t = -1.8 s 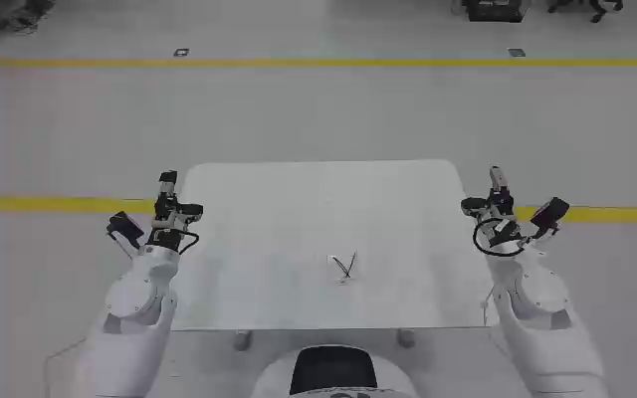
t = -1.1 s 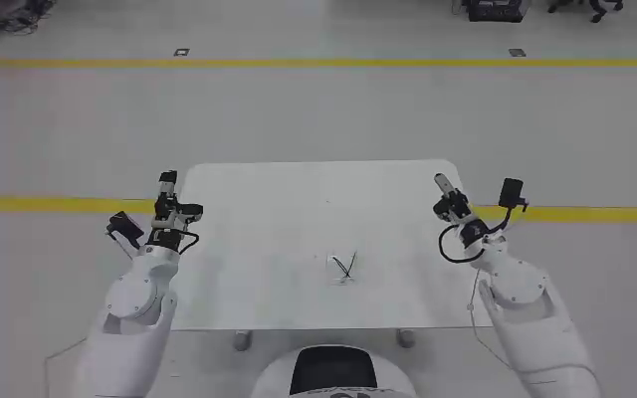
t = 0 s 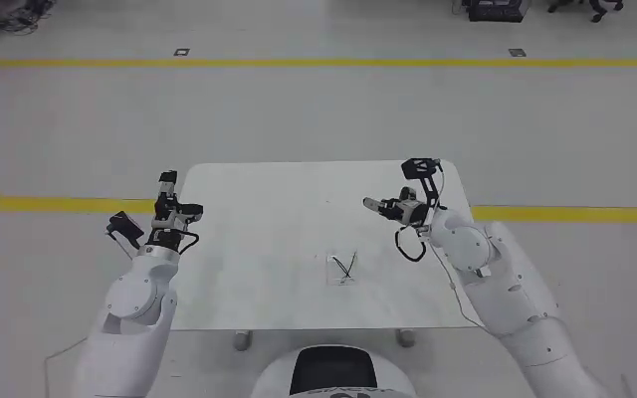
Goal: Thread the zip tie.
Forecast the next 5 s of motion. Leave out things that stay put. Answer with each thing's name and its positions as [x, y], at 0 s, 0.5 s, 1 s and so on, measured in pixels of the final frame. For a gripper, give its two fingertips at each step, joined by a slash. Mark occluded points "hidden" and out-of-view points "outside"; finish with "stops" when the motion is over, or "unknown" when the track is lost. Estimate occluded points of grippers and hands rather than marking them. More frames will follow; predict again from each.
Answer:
robot's right gripper: [362, 202]/[402, 196] [353, 208]/[395, 195] [337, 233]/[375, 202] [336, 249]/[369, 212] [331, 255]/[361, 217] [332, 266]/[361, 229] [328, 275]/[356, 239] [328, 278]/[356, 243] [326, 277]/[356, 242] [327, 277]/[354, 245] [335, 269]/[343, 260]

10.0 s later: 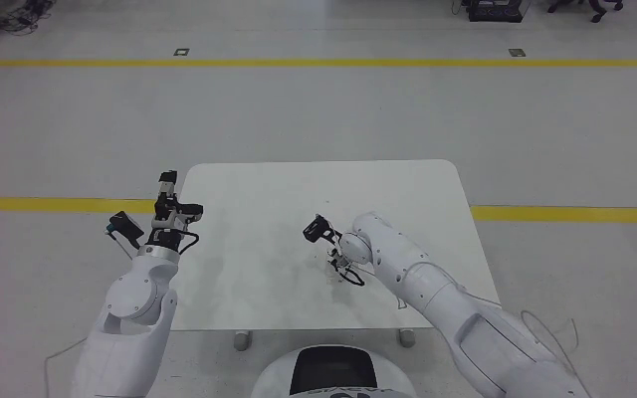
black zip tie: [338, 263] [341, 260] [344, 253] [344, 247] [345, 242] [346, 235] [347, 230] [345, 223] [343, 217] [344, 219] [338, 224]
robot's left gripper: [194, 207]/[170, 173] [194, 207]/[170, 173] [194, 207]/[170, 173] [194, 207]/[170, 173] [194, 207]/[170, 173] [194, 207]/[170, 173] [194, 207]/[170, 173] [194, 207]/[170, 173] [194, 207]/[170, 173] [246, 220]/[242, 185] [267, 224]/[262, 189]
robot's right gripper: [336, 260]/[337, 259] [341, 257]/[341, 256] [341, 250]/[341, 250] [339, 248]/[339, 248] [343, 238]/[343, 238] [345, 230]/[345, 230] [348, 225]/[348, 225] [347, 218]/[347, 218] [344, 210]/[344, 210] stops

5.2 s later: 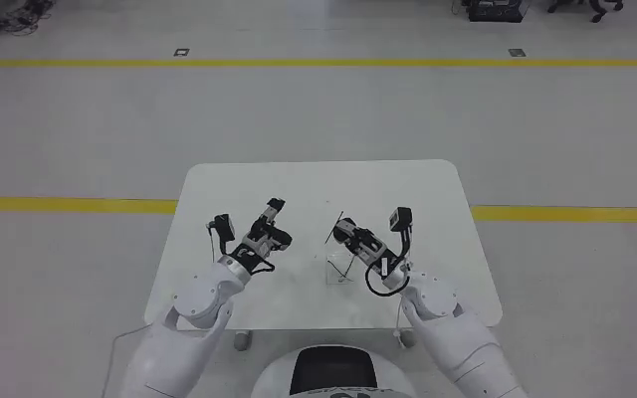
black zip tie: [333, 227] [330, 231] [330, 234] [330, 236] [326, 239] [326, 239] [327, 239] [327, 239] [327, 239] [318, 240] [311, 245]
robot's left gripper: [284, 235]/[278, 200] [298, 243]/[298, 212] [309, 252]/[314, 223] [319, 257]/[325, 229] [322, 256]/[327, 228] [322, 255]/[327, 229] [326, 246]/[328, 237] [326, 244]/[327, 241] [327, 244]/[327, 243] [316, 242]/[316, 241] [312, 244]/[312, 244]
robot's right gripper: [337, 221]/[337, 221] [334, 225]/[333, 225] [333, 227]/[333, 227] [333, 229]/[333, 229] [331, 231]/[330, 231] [330, 233]/[330, 233] [332, 232]/[332, 232] [333, 232]/[333, 232] [332, 233]/[332, 233] [345, 225]/[335, 245] [348, 227]/[334, 256]

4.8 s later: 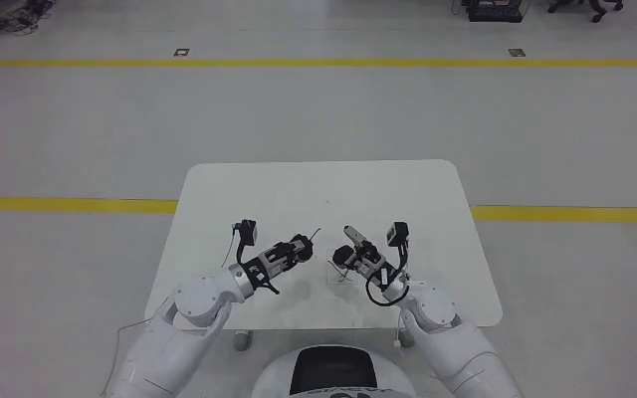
black zip tie: [309, 240] [314, 253] [317, 264] [321, 275] [325, 280] stops
robot's left gripper: [309, 241]/[310, 241] [310, 256]/[310, 256] [309, 256]/[309, 256] [309, 280]/[309, 279] [316, 288]/[316, 288] stops
robot's right gripper: [348, 226]/[336, 252] [355, 239]/[345, 268] [354, 250]/[344, 278] [355, 268]/[341, 297] [353, 270]/[339, 299] [357, 267]/[339, 296] [354, 270]/[339, 290] [348, 277]/[345, 280] stops

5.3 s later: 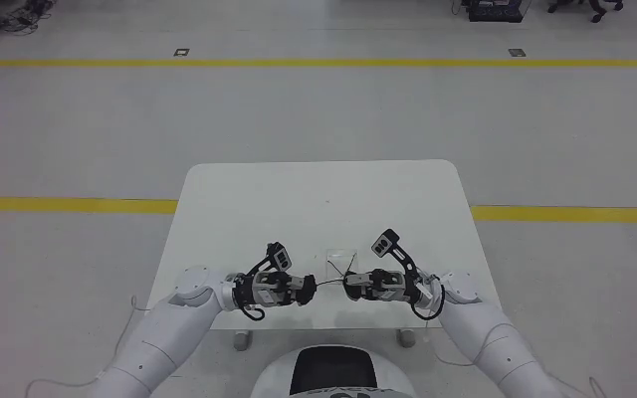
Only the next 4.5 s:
black zip tie: [327, 282] [328, 284] [329, 287] [333, 283] [334, 275] [332, 270] stops
robot's left gripper: [316, 286]/[316, 286] [318, 288]/[317, 288] [318, 305]/[307, 270] [321, 295]/[317, 259] [326, 287]/[322, 251] [329, 278]/[322, 241] [334, 281]/[323, 242] [337, 285]/[326, 246] [339, 287]/[330, 250] [339, 279]/[333, 252]
robot's right gripper: [346, 279]/[343, 282] [345, 280]/[344, 281] [346, 281]/[346, 281] [350, 277]/[349, 277] [348, 271]/[348, 272] [348, 267]/[347, 267] [345, 264]/[345, 264] [342, 263]/[342, 263] stops

